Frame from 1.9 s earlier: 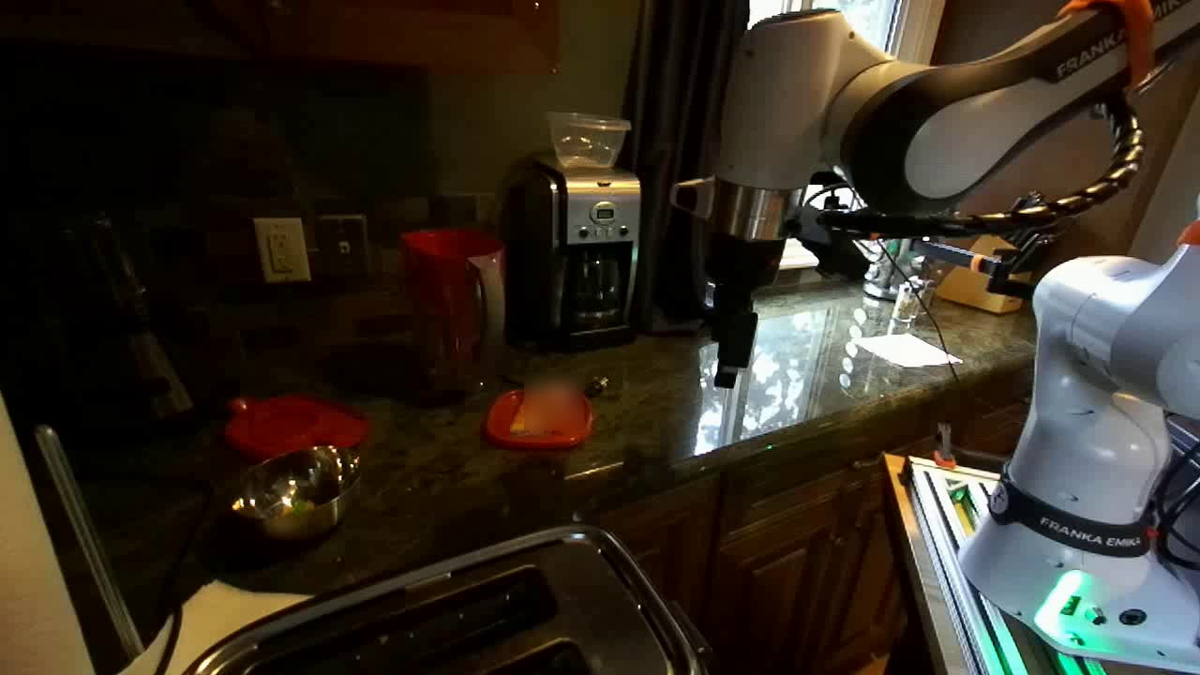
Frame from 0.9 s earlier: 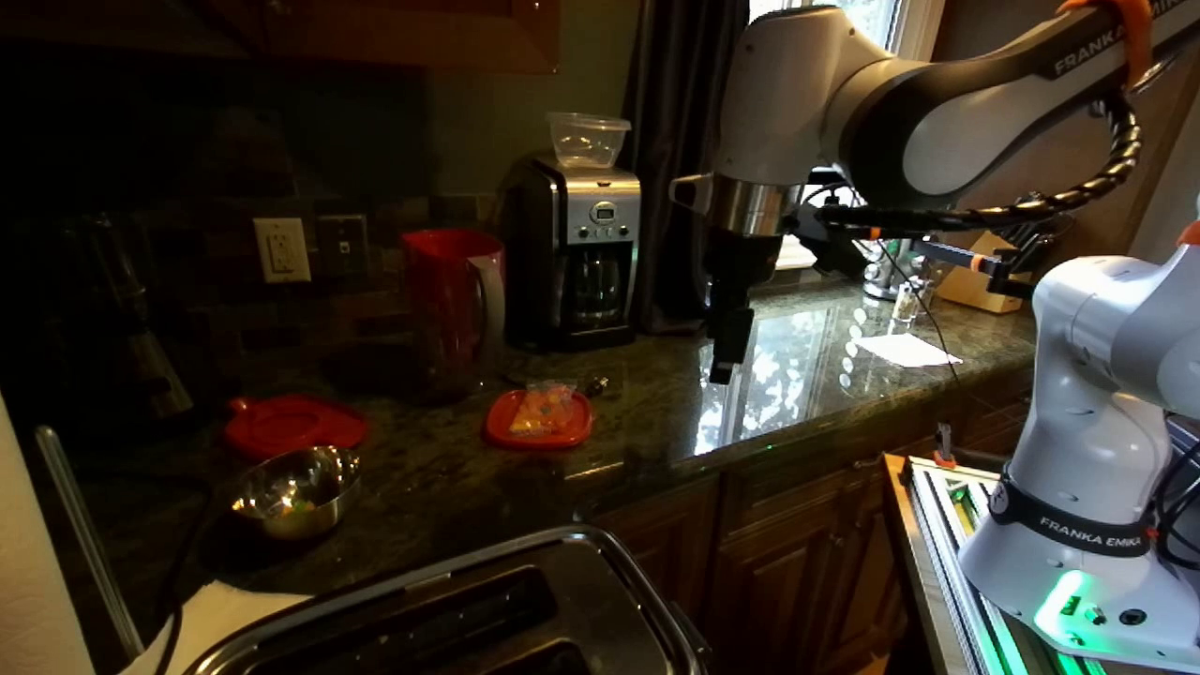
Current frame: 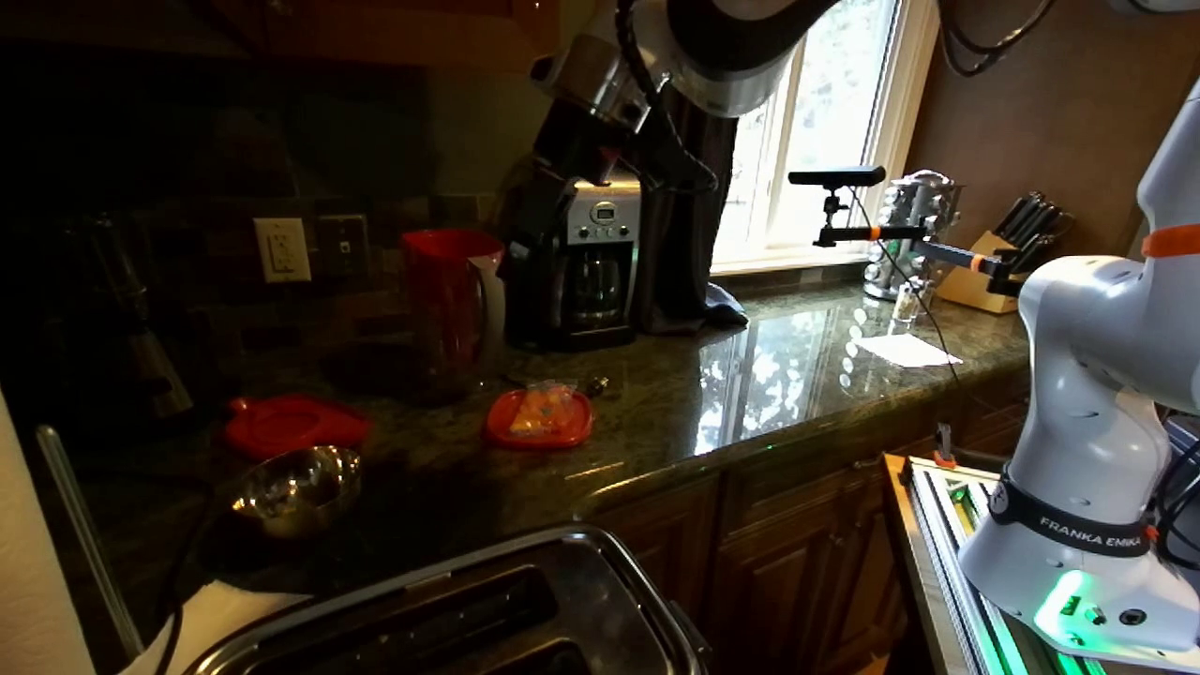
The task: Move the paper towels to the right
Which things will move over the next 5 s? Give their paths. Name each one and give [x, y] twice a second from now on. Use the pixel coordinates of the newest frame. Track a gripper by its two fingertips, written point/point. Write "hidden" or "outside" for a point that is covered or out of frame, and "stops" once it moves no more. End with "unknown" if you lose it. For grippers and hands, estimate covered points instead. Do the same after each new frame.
paper towel roll on metal holder: [15, 581] [15, 581] [15, 581] [15, 581] [15, 581] [15, 581] [13, 593] [10, 606] [8, 616] [6, 620] hidden
gripper: [525, 269]/[510, 280] [484, 269]/[454, 271] [384, 332]/[336, 329] [328, 374]/[268, 376] [271, 416]/[200, 443] [210, 450]/[128, 500] [167, 453]/[70, 517] [139, 442]/[25, 506] [73, 478]/[11, 512] [27, 498]/[13, 506] outside

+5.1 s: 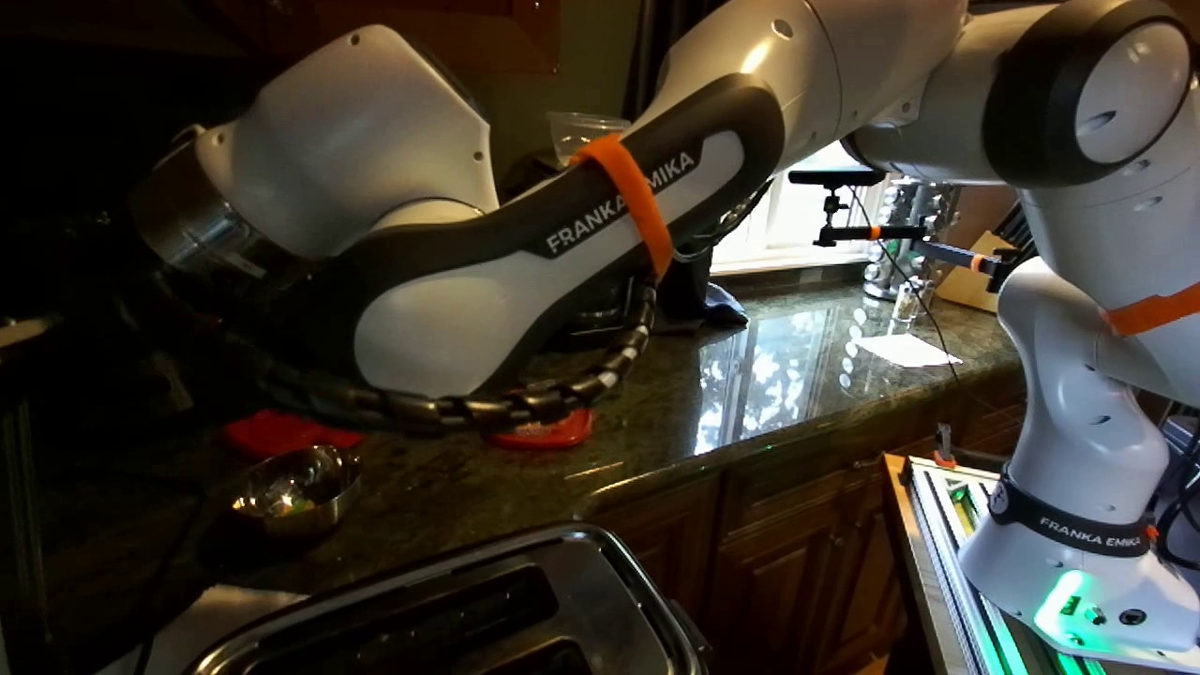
paper towel roll on metal holder: hidden hidden [131, 354] [301, 339] [470, 325] [547, 303] [590, 279] [634, 256] [686, 241] [716, 239] [756, 239]
gripper: outside [54, 322]/[40, 322] [246, 272]/[238, 271] [400, 224]/[395, 223] [532, 278]/[528, 279] [564, 261]/[559, 261] [593, 235]/[588, 235] [683, 228]/[678, 227] [736, 221]/[732, 220] [770, 226]/[766, 225] [814, 227]/[809, 226]

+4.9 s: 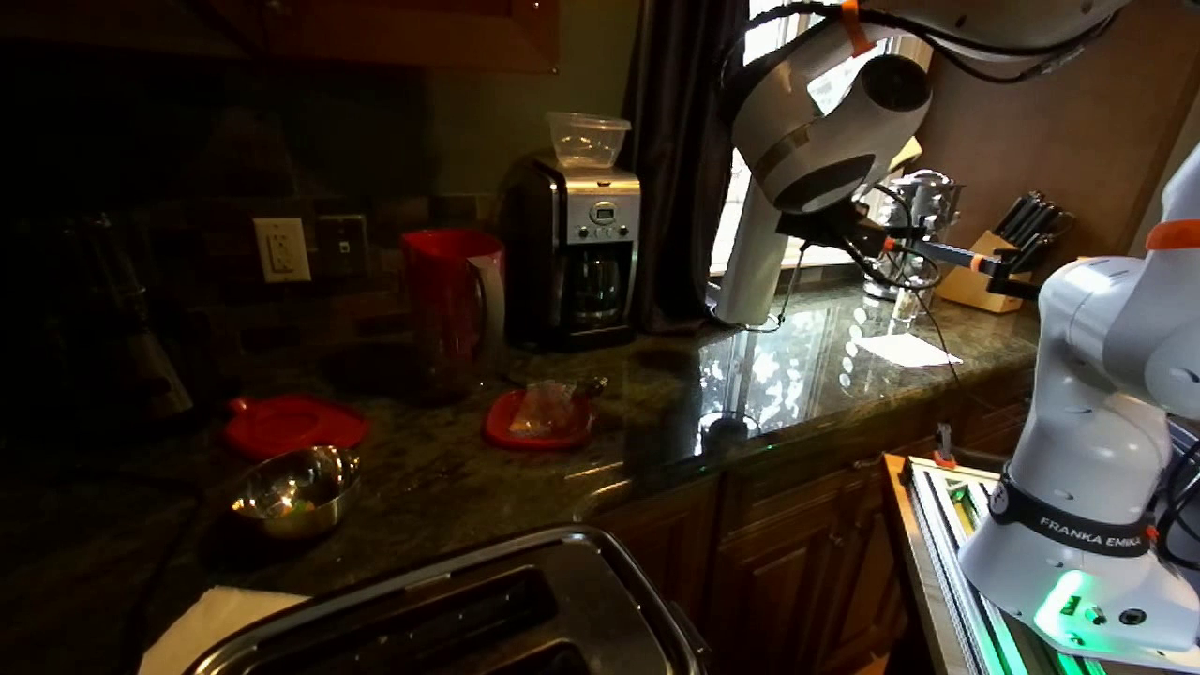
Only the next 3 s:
paper towel roll on metal holder: [761, 238] [741, 241] [721, 245] [711, 251] [706, 259] [704, 267] [707, 270]
gripper: [809, 226]/[805, 225] [799, 231]/[794, 230] [765, 236]/[761, 235] [754, 245]/[750, 244] [748, 253]/[744, 253] [750, 261]/[739, 259] [777, 213]/[740, 207]

